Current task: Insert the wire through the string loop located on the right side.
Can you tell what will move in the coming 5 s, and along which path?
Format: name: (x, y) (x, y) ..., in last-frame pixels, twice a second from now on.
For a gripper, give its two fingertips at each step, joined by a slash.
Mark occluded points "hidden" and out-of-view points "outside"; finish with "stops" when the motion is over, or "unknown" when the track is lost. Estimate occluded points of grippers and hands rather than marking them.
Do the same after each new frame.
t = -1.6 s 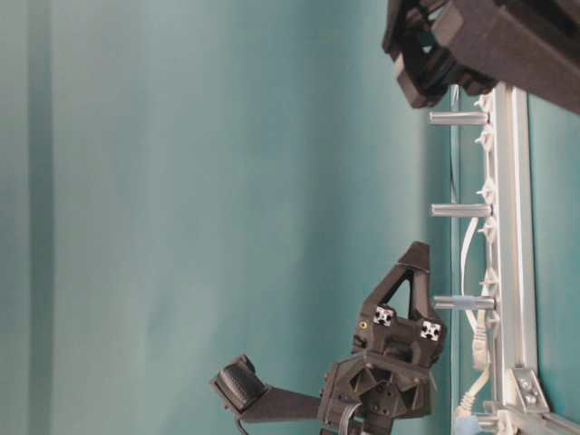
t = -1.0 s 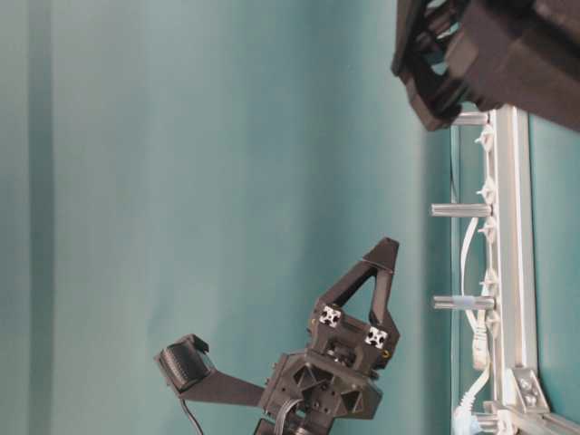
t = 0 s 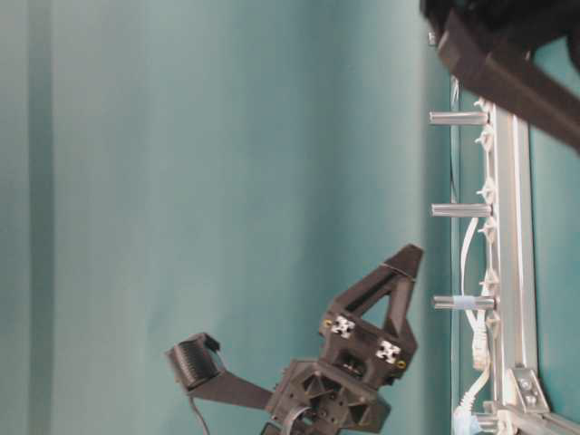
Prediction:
left gripper: (416, 247)/(414, 247) (433, 254)/(431, 254) (450, 262)/(448, 262) (466, 270)/(463, 270) (481, 280)/(478, 280) (485, 281)/(482, 281) (489, 281)/(484, 281) (494, 281)/(487, 281) (502, 281)/(490, 282) (517, 280)/(492, 286) (518, 272)/(493, 279)

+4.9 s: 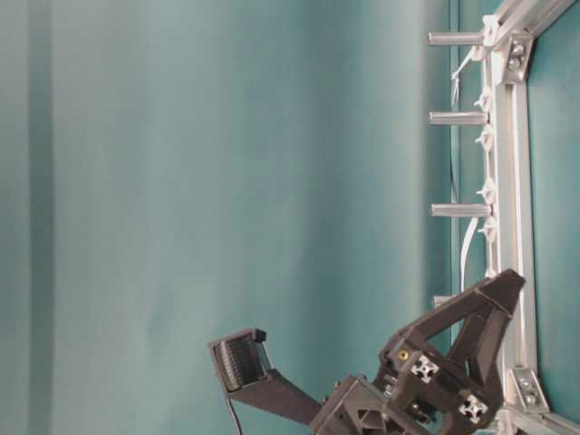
left gripper: (518, 274)/(493, 281) (514, 267)/(495, 272) (510, 260)/(496, 263) (506, 255)/(495, 257) (503, 252)/(493, 254) (497, 245)/(490, 246) (491, 237)/(485, 238) (489, 235)/(484, 236) stops

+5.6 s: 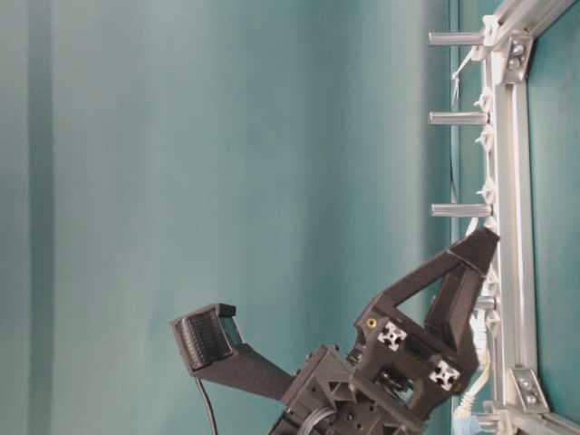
left gripper: (493, 231)/(484, 234) (515, 231)/(488, 234) (558, 254)/(529, 243) (578, 227)/(560, 212) (578, 155)/(573, 150) (578, 69)/(578, 69) (578, 0)/(578, 0) stops

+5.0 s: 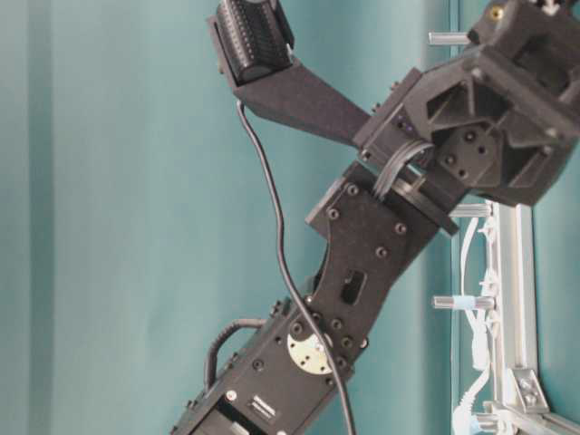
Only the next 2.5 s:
left gripper: (578, 0)/(578, 0) (578, 43)/(578, 45) (578, 147)/(578, 154) (578, 304)/(578, 299) outside outside

